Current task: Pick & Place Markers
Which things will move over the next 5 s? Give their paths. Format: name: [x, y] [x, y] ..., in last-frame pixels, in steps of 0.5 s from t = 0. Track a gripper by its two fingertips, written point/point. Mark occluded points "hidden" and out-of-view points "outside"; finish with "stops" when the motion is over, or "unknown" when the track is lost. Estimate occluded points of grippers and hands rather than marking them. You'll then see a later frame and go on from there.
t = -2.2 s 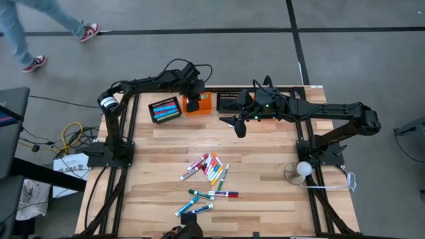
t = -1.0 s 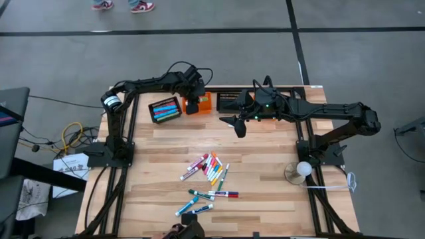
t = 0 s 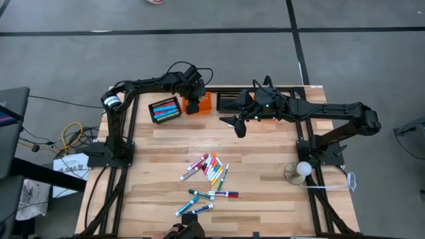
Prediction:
robot's left gripper: [200, 100]/[200, 103] [200, 96]/[200, 103] [199, 96]/[199, 103] [194, 131]/[193, 138] [189, 149]/[190, 155] [194, 155]/[195, 161] [199, 157]/[201, 163] [200, 155]/[202, 161] [199, 157]/[202, 163] [196, 152]/[198, 158] [190, 152]/[192, 158]

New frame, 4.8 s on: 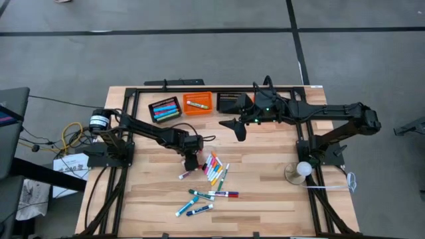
pink capped marker: [192, 157] [191, 155] [189, 149] [182, 140] [173, 136] [179, 132] [191, 115] [189, 104] [191, 105] stops
robot's left gripper: [191, 152]/[193, 158] [190, 152]/[192, 157] [191, 151]/[191, 153] [190, 133]/[190, 136] [172, 139]/[171, 141] [179, 134]/[177, 136] [198, 116]/[198, 118] [198, 94]/[199, 97] [202, 97]/[202, 99] [201, 103]/[201, 105] [201, 105]/[200, 107]

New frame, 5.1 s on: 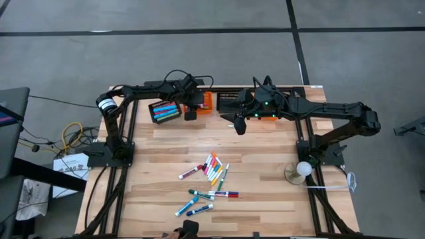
maroon capped marker: [191, 172] [191, 172] [191, 172] [191, 172] [191, 172] [191, 172] [191, 172] [190, 172] [190, 171] [189, 168] [178, 159]
robot's left gripper: [201, 105]/[200, 108] [201, 104]/[201, 107] [200, 99]/[201, 103] [191, 136]/[191, 141] [183, 156]/[183, 160] [186, 162]/[188, 170] [189, 166]/[191, 173] [189, 168]/[191, 175] [187, 170]/[189, 175] [188, 169]/[188, 171] [175, 159]/[176, 161]

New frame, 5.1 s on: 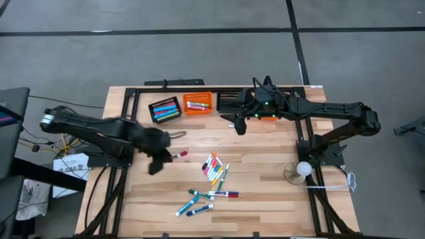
maroon capped marker: [175, 157] [177, 156] [179, 154] [181, 153] [194, 130] [195, 105] [196, 94] [197, 102] [197, 103] stops
robot's left gripper: [172, 158]/[172, 161] [153, 160]/[150, 162] [134, 159]/[130, 162] [180, 155]/[179, 157] [196, 126]/[196, 128] [195, 101]/[196, 104] [196, 95]/[196, 97] [197, 103]/[197, 105] [197, 103]/[197, 106] [198, 101]/[197, 104] [197, 94]/[197, 101]

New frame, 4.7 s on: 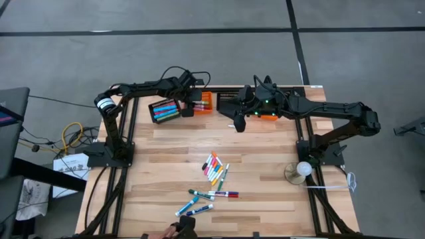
robot's left gripper: [198, 100]/[197, 105] [197, 86]/[197, 93] [178, 95]/[178, 101] [176, 123]/[175, 128] [174, 157]/[173, 161] [173, 162]/[172, 167] stops
robot's right gripper: [221, 112]/[224, 102] [221, 112]/[224, 102] [221, 113]/[224, 103] [221, 113]/[224, 103] [218, 127]/[219, 116] [219, 179]/[217, 166] [217, 205]/[214, 192] [211, 214]/[207, 201] [212, 220]/[207, 209] [208, 218]/[204, 206] [208, 216]/[204, 205]

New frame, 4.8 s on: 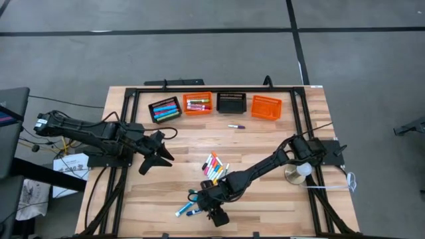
dark green capped marker: [201, 195] [201, 195] [201, 195] [201, 195] [201, 195] [199, 193] [192, 180] [192, 163] [191, 133] [180, 125] [170, 116]
robot's left gripper: [174, 160]/[172, 166] [174, 160]/[172, 166] [174, 160]/[172, 166] [174, 160]/[172, 166] [174, 160]/[172, 166] [174, 160]/[172, 166] [174, 160]/[172, 166] [170, 158]/[167, 164] [165, 155]/[161, 160] [169, 144]/[165, 152] [168, 117]/[167, 131]
robot's right gripper: [208, 217]/[204, 205] [210, 214]/[206, 203] [208, 210]/[205, 199] [203, 203]/[200, 191] [207, 204]/[205, 193] [205, 197]/[205, 194] [196, 183]/[196, 181] [198, 167]/[198, 165] [198, 138]/[199, 135] [182, 135]/[183, 132] [177, 122]/[177, 119]

